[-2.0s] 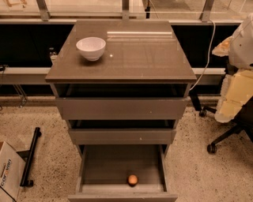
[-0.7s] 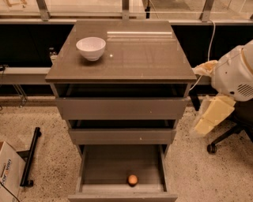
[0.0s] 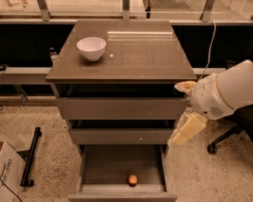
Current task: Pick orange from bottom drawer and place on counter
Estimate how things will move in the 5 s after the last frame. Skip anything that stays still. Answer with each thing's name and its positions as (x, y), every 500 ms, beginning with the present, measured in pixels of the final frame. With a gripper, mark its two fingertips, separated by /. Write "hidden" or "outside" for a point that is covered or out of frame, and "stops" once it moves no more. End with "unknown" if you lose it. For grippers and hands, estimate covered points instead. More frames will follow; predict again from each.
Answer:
robot gripper: (175, 86)/(170, 145) (171, 98)/(167, 151) (171, 99)/(167, 153) (171, 104)/(165, 157) (171, 112)/(162, 161) (169, 119)/(159, 165) (166, 124)/(155, 167) (158, 129)/(148, 171) (156, 134)/(145, 174) (155, 140)/(144, 177) (154, 145)/(143, 181)

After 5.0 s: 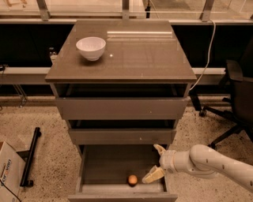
robot gripper: (154, 145)/(143, 181) (151, 151)/(141, 184) (147, 153)/(137, 186) (142, 155)/(132, 186) (139, 156)/(129, 185) (138, 156)/(127, 184) (137, 157)/(125, 183) (138, 160)/(125, 185) (140, 162)/(126, 186) (138, 167)/(127, 184) (136, 172)/(128, 182)

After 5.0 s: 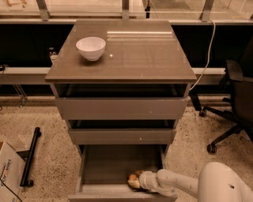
orange: (133, 179) (133, 178) (133, 174) (132, 170) (129, 170) (132, 168) (136, 155) (137, 137) (138, 115) (137, 93) (137, 82)
robot gripper: (136, 172)/(128, 182) (135, 173)/(128, 182) (134, 168)/(128, 177) (132, 163)/(128, 174) (126, 163)/(127, 177) (128, 161)/(130, 176) (132, 147)/(135, 164) (133, 129)/(136, 146) (133, 106)/(136, 125) (132, 84)/(134, 103) (132, 72)/(133, 92)

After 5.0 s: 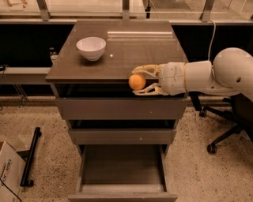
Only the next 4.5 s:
orange: (137, 82) (142, 77) (148, 66) (150, 61) (152, 56) (152, 57) (152, 57) (150, 60) (150, 62) (150, 63)
robot gripper: (132, 72)/(133, 92) (137, 67)/(137, 87) (145, 56)/(143, 77) (148, 51)/(145, 70) (150, 47)/(147, 64) (150, 48)/(146, 64) (150, 49)/(146, 64) (149, 49)/(144, 66) (151, 46)/(143, 69) (152, 43)/(143, 71)

